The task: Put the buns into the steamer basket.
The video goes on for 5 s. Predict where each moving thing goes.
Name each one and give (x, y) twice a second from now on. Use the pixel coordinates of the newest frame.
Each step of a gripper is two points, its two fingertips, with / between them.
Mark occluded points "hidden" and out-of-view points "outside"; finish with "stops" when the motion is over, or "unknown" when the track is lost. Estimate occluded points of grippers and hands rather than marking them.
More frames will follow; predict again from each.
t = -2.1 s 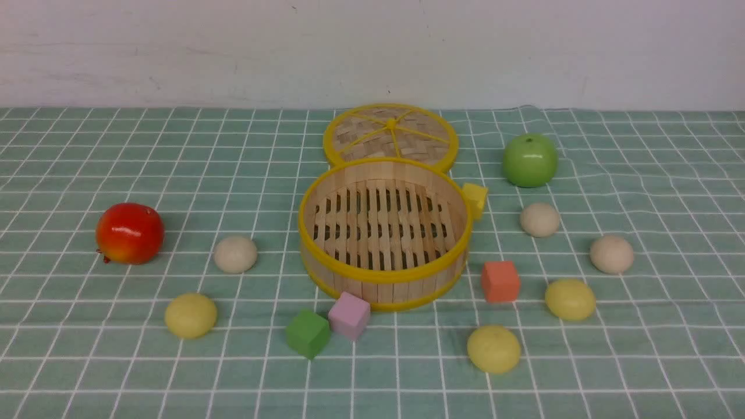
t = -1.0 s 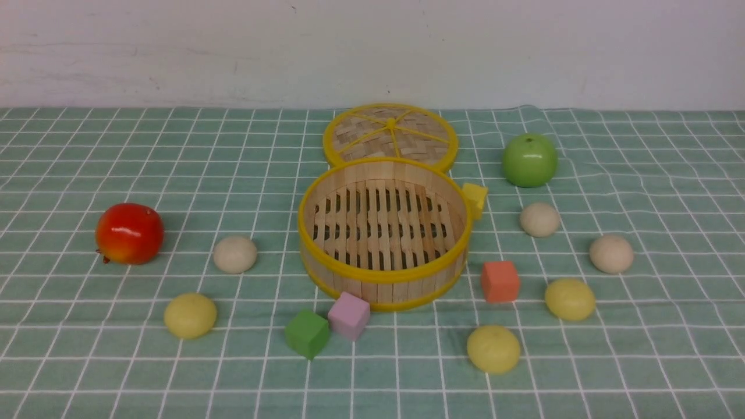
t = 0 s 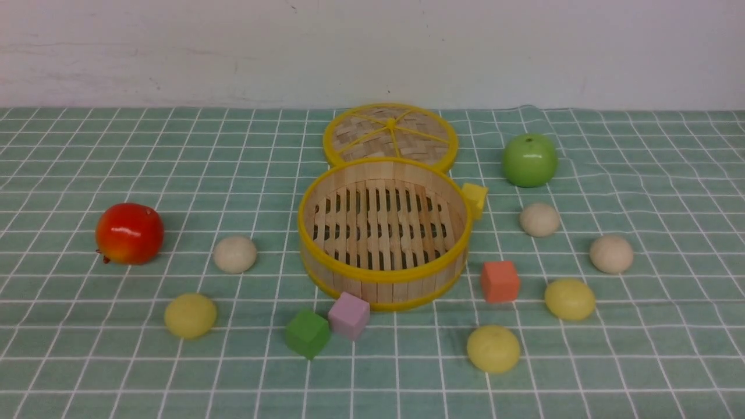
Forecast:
yellow bun: (191, 315) (191, 315) (191, 315) (191, 315) (191, 315) (191, 316) (191, 317) (192, 321) (209, 270) (320, 220) (347, 245)
robot's left gripper: outside (17, 324)/(50, 315) (100, 330)/(128, 320) (122, 292)/(149, 287) (175, 286)/(199, 286) (174, 292)/(198, 293) (175, 301)/(199, 302) (193, 310)/(193, 310) (207, 255)/(207, 255) (340, 197)/(340, 197) (345, 238)/(348, 239)

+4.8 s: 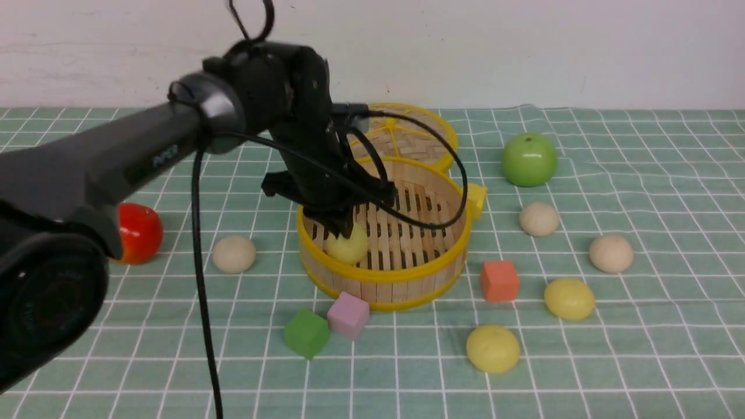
white bun: (235, 254) (235, 254) (235, 254) (235, 254) (235, 254) (240, 241) (279, 185) (338, 197) (345, 207) stops
robot's left gripper: (347, 229)/(348, 229) (327, 220)/(351, 222) (205, 182)/(239, 183) (219, 220)/(245, 221) (222, 246)/(246, 247) (232, 244)/(233, 244) (296, 160)/(297, 160) (341, 193)/(342, 193) (332, 199)/(350, 200) (201, 48)/(238, 52) outside

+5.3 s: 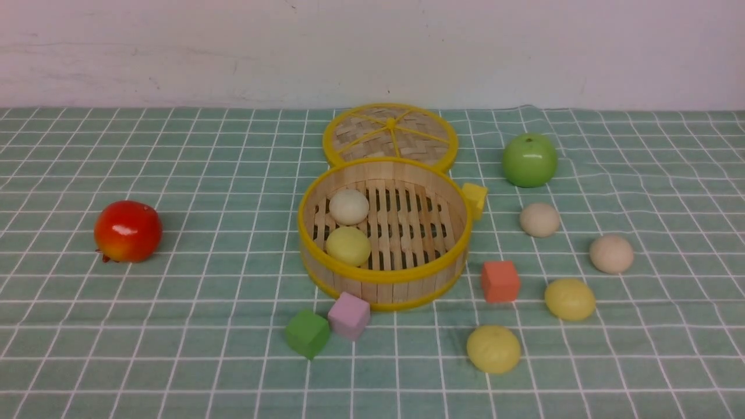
robot's right gripper: outside outside outside outside outside outside outside outside outside (663, 301)/(689, 305) (572, 275)/(594, 273)

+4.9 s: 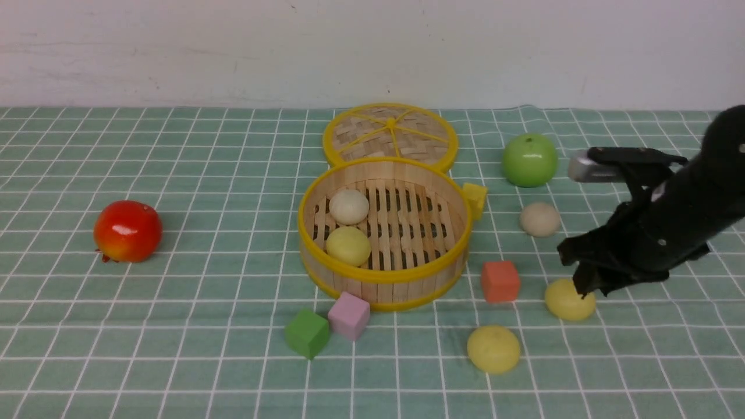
yellow bun: (570, 299) (570, 299) (511, 261) (447, 219) (408, 237) (400, 247) stops
robot's right gripper: (577, 286)/(599, 285) (560, 276)/(581, 275) (568, 289)/(570, 289) (494, 183)/(495, 183) (402, 231)/(403, 231) (397, 219)/(423, 216) (481, 308)/(505, 302) (487, 337)/(509, 334) (481, 327)/(503, 324) (484, 325)/(506, 321) (479, 336)/(501, 333)

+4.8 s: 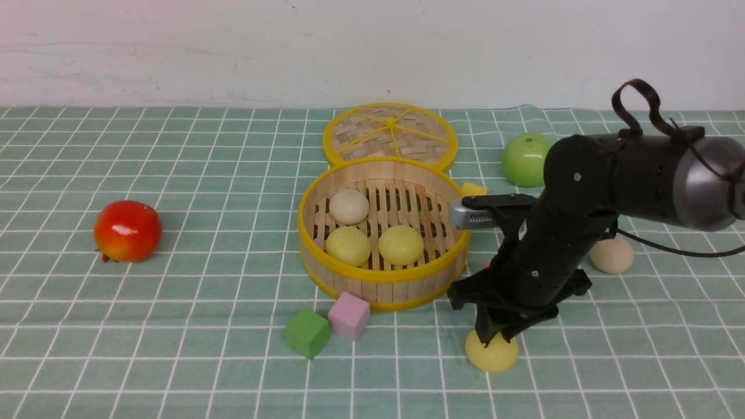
yellow bun: (491, 348) (495, 348) (470, 293) (446, 238) (440, 227) stops
white bun: (611, 254) (611, 254) (611, 254) (611, 254) (611, 254) (611, 254) (611, 254) (611, 254) (611, 255) (609, 253) (559, 231)
robot's right gripper: (478, 334)/(500, 331) (495, 336)/(497, 335) (464, 214)/(466, 214) (443, 210)/(444, 210) (435, 218)/(444, 217) (488, 156)/(526, 154) (622, 190)/(643, 192) (608, 235)/(629, 236) (604, 232)/(624, 233) (605, 242)/(613, 242) (539, 173)/(541, 173)

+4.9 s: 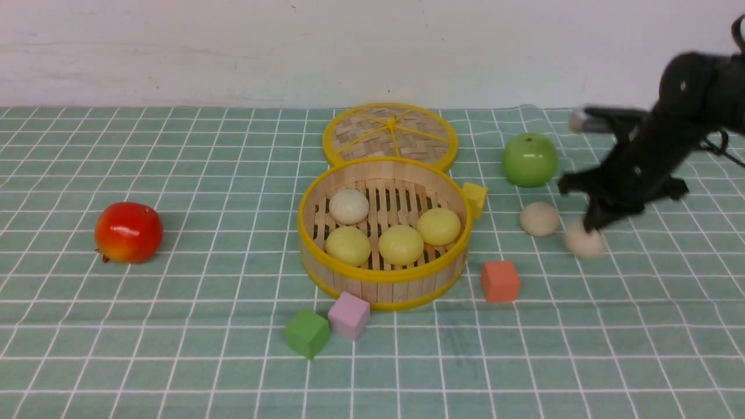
white bun: (585, 239) (486, 209) (393, 182) (392, 199) (390, 212) stops
white bun: (539, 219) (539, 219) (539, 219) (539, 219) (539, 219) (539, 219) (539, 219) (538, 217) (528, 203) (518, 188) (510, 176)
robot's right gripper: (589, 227)/(591, 227) (412, 143)/(413, 143) (396, 171)/(397, 171) (396, 185)/(398, 185) (389, 205)/(394, 205) (447, 153)/(481, 151) (537, 162)/(553, 161) (530, 200)/(551, 199) (532, 207)/(551, 206) (534, 210)/(541, 210) (493, 148)/(495, 149)

